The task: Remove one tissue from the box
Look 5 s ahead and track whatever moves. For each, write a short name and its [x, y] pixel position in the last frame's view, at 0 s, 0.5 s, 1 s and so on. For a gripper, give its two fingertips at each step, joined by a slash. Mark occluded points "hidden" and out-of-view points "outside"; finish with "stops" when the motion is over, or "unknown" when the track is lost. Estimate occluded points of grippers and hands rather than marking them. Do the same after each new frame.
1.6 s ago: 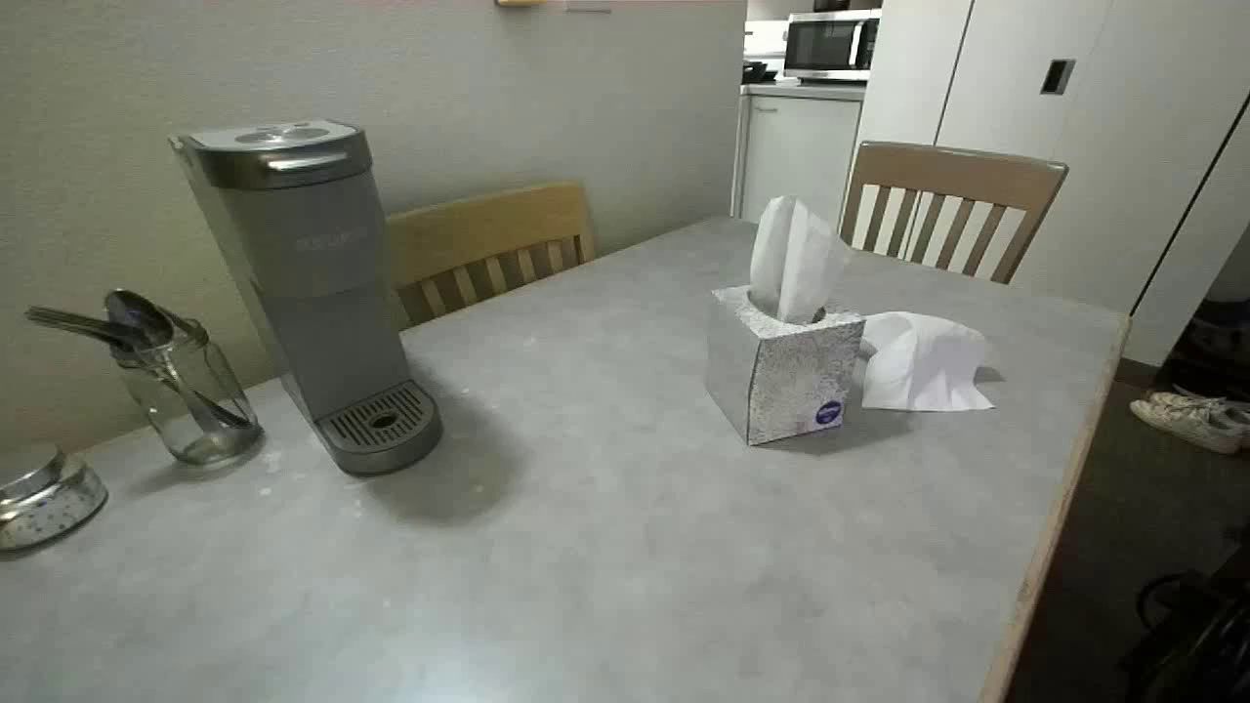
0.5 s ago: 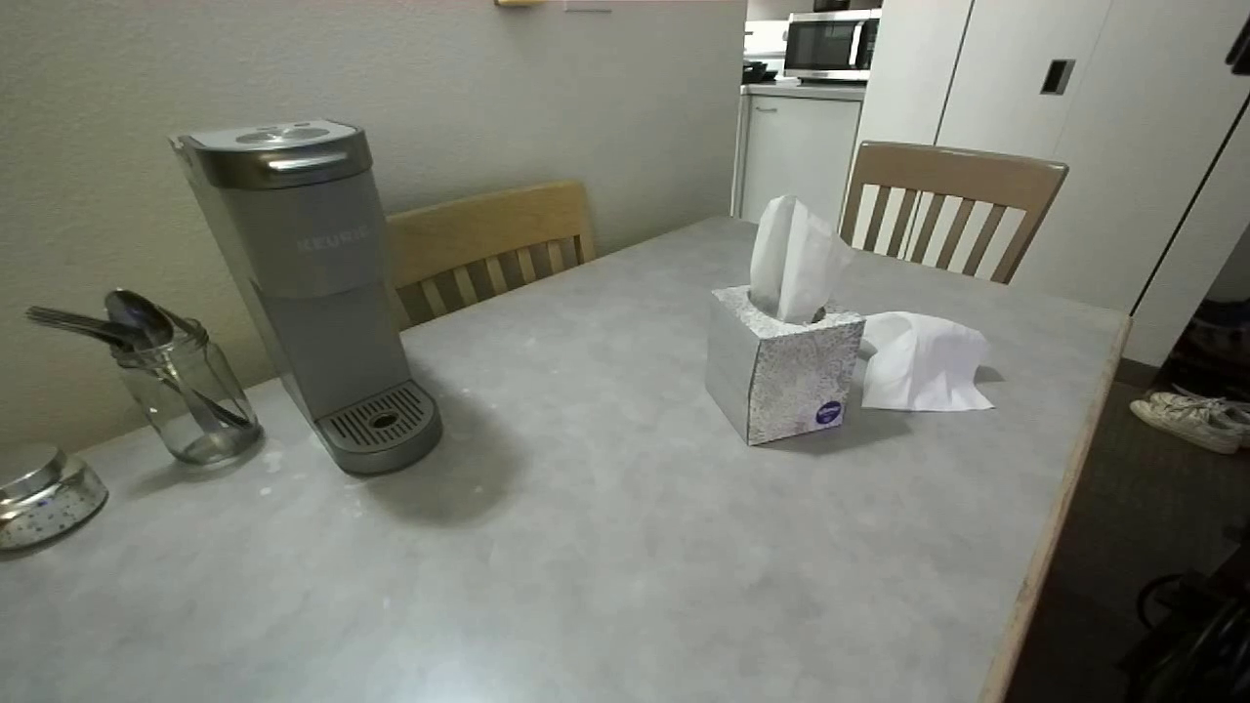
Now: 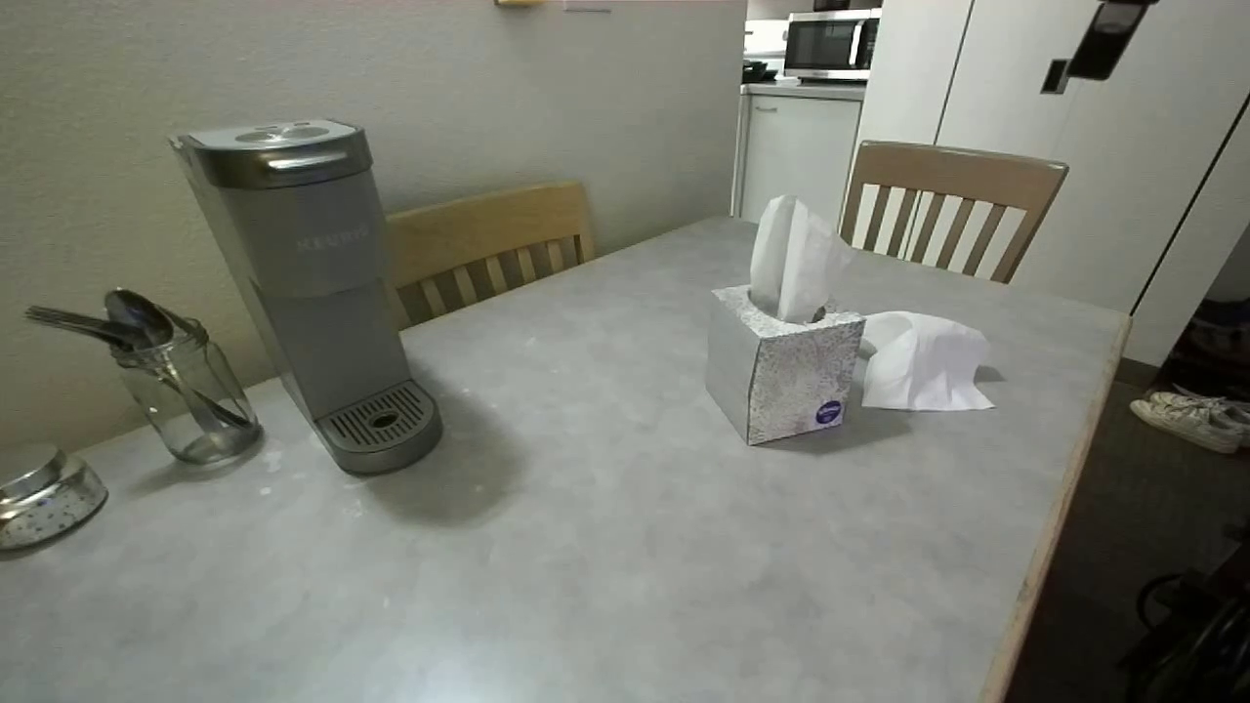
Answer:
white tissue: [795, 264] [795, 264] [795, 264] [795, 264] [795, 264] [795, 264] [795, 264] [795, 264] [795, 264] [791, 249] [779, 202]
gripper: [1091, 60]/[1083, 76] [1004, 67]/[989, 85] [998, 68]/[982, 86] [968, 107]/[950, 127] [904, 140]/[887, 166] [850, 173]/[837, 199] [831, 211]/[816, 240] [812, 235]/[800, 263] [805, 244]/[802, 256] [801, 220]/[801, 221] [799, 127]/[799, 127]

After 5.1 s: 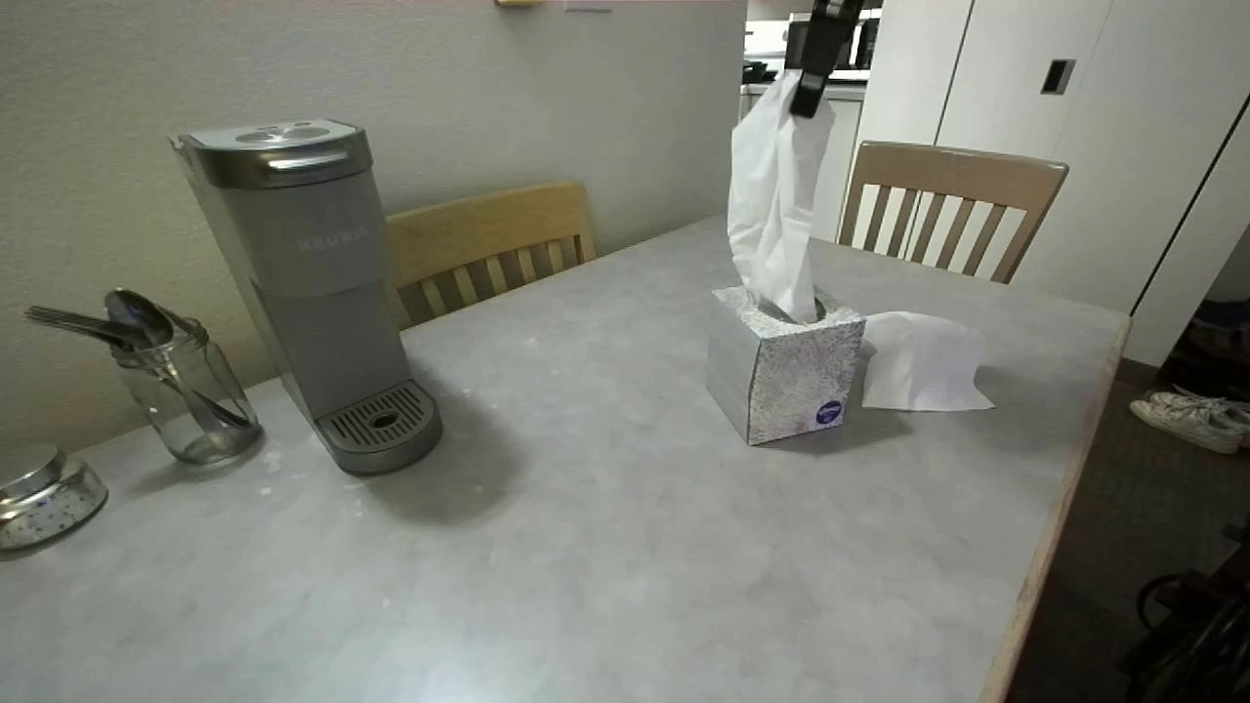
white tissue: [777, 195] [808, 137] [861, 99] [938, 132] [981, 211] [970, 283] [968, 327] [969, 361] [977, 363] stops
crumpled white tissue: [924, 363] [924, 363] [924, 363] [924, 363] [924, 363] [925, 372] [930, 381] [936, 389] stops
gripper: [801, 112]/[801, 113] [828, 38]/[828, 38] [888, 25]/[888, 25] [984, 46]/[984, 46] [1016, 139]/[1016, 139] [989, 232]/[988, 232] [958, 291]/[958, 291] [943, 346]/[943, 346] [944, 367]/[944, 367] [944, 350]/[929, 361] [958, 283]/[924, 303]

